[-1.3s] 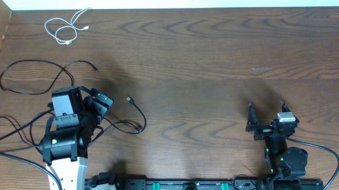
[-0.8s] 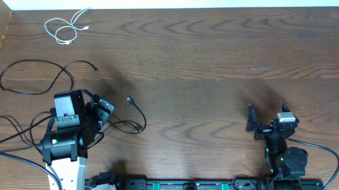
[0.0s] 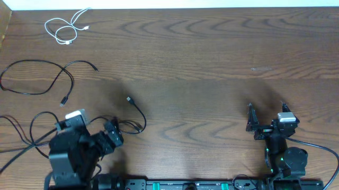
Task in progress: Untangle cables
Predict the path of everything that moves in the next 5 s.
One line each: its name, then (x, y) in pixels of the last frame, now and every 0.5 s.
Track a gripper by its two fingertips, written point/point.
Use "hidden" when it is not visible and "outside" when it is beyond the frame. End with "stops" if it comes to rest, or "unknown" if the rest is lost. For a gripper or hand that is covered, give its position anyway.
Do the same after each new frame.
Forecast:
robot's left gripper: (89, 128)/(117, 119) (94, 116)/(124, 117) (99, 109)/(128, 112) (100, 104)/(128, 107) (101, 102)/(130, 106) (105, 105)/(132, 108) (101, 106)/(129, 108) (101, 106)/(129, 108) (99, 107)/(126, 107) stops

